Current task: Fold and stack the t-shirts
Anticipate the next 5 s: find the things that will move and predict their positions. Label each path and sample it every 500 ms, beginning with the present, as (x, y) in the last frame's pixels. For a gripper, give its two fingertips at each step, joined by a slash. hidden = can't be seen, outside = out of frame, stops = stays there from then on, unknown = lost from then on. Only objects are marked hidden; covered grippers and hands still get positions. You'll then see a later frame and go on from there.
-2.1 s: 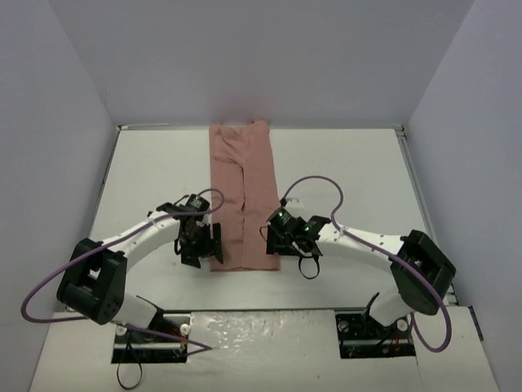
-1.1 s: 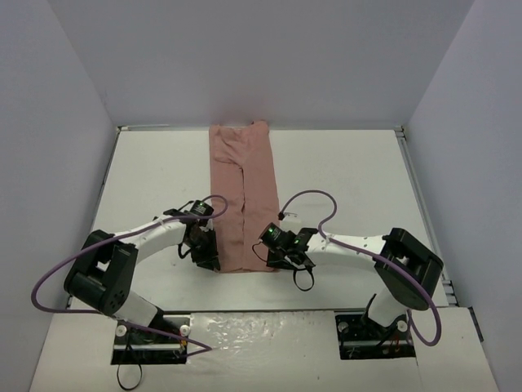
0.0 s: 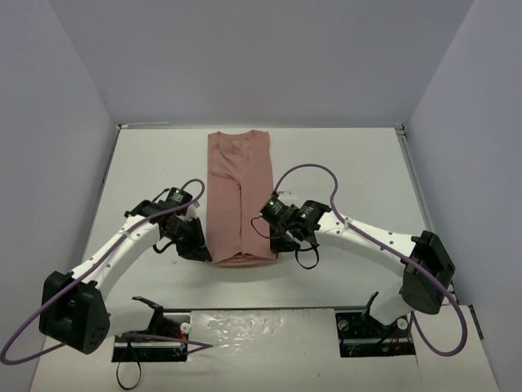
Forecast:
pink t-shirt: (240, 198) (241, 192) (241, 188) (241, 187) stops
left gripper: (209, 261)/(211, 260) (209, 226)/(212, 224) (209, 206)/(212, 205) (209, 204)/(212, 203) (210, 202)/(212, 201) (207, 200)/(211, 198) (204, 191)/(212, 188) (209, 212)/(218, 207) (215, 235)/(224, 229) stops
right gripper: (272, 251)/(275, 252) (272, 219)/(275, 220) (272, 201)/(275, 202) (270, 198)/(274, 200) (270, 195)/(274, 197) (271, 194)/(276, 195) (269, 181)/(278, 180) (256, 189)/(268, 184) (245, 209)/(257, 201) (242, 205)/(253, 198) (244, 183)/(255, 178)

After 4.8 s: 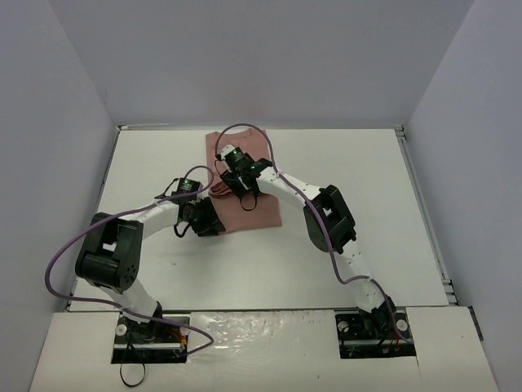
pink t-shirt: (241, 182) (241, 185) (241, 186) (241, 187) (241, 189) (241, 191) (241, 193) (244, 198) stops
left gripper: (218, 235)/(225, 229) (215, 238)/(223, 233) (210, 214)/(219, 212) (218, 233)/(226, 230) (217, 232)/(225, 228) (225, 209)/(233, 206) (228, 227)/(235, 223) (222, 228)/(229, 225) (217, 198)/(223, 194) (214, 206)/(219, 202) (195, 229)/(207, 223)
right gripper: (240, 198)/(250, 191) (250, 161)/(262, 158) (272, 176)/(276, 179) (269, 218)/(273, 220) (270, 221)/(274, 223) (264, 196)/(267, 199) (266, 219)/(269, 221) (274, 222)/(278, 224) (265, 189)/(269, 192) (280, 200)/(283, 203) (283, 216)/(292, 218)

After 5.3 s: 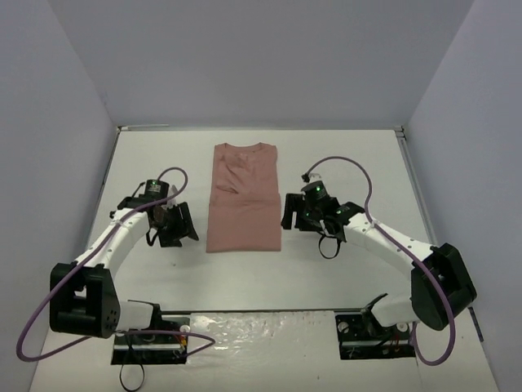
pink t-shirt: (244, 198) (244, 198) (244, 198) (244, 198) (244, 198) (244, 203) (243, 213) (243, 216) (244, 208) (244, 201) (243, 199)
left gripper: (181, 246)/(198, 239) (191, 255)/(208, 250) (195, 254)/(211, 249) (200, 251)/(213, 248) (207, 249)/(214, 247) (210, 252)/(213, 251) (209, 265)/(212, 262) (208, 260)/(211, 257) (207, 231)/(210, 229) (206, 206)/(208, 204) (206, 194)/(209, 192)
right gripper: (282, 227)/(297, 229) (275, 247)/(290, 249) (270, 254)/(286, 257) (267, 254)/(281, 257) (265, 252)/(274, 254) (265, 254)/(270, 256) (270, 265)/(274, 266) (273, 258)/(276, 259) (273, 226)/(277, 227) (274, 197)/(277, 198) (272, 184)/(275, 185)

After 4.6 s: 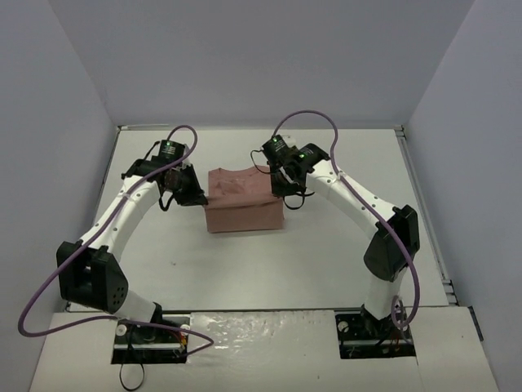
left gripper: (206, 204)/(208, 203) (206, 192)/(209, 190) (206, 185)/(208, 184) (208, 183)/(210, 181) (207, 180)/(210, 178) (200, 166)/(208, 161) (221, 163)/(229, 158) (228, 175)/(235, 170) (219, 153)/(224, 149) (228, 166)/(235, 162) (221, 171)/(227, 166)
right gripper: (273, 194)/(277, 196) (272, 182)/(275, 184) (269, 176)/(272, 178) (270, 177)/(273, 179) (268, 175)/(271, 177) (271, 159)/(280, 159) (269, 154)/(275, 155) (263, 169)/(268, 170) (264, 166)/(269, 167) (263, 169)/(268, 171) (270, 184)/(275, 186)

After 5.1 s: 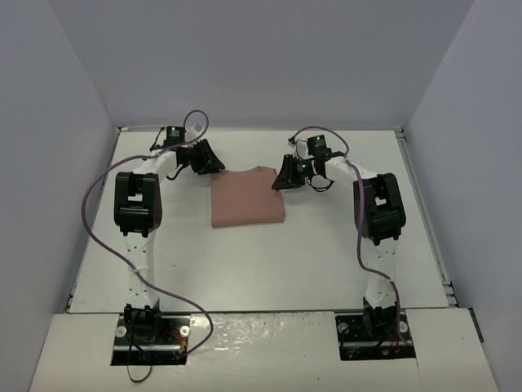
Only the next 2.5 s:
left gripper: (219, 171)/(225, 167) (226, 182)/(232, 179) (219, 229)/(224, 226) (181, 199)/(192, 195) (104, 180)/(124, 169) (88, 222)/(110, 207)
right gripper: (272, 187)/(277, 189) (266, 194)/(272, 197) (272, 216)/(277, 218) (302, 187)/(314, 190) (363, 179)/(385, 186) (382, 203)/(403, 213)

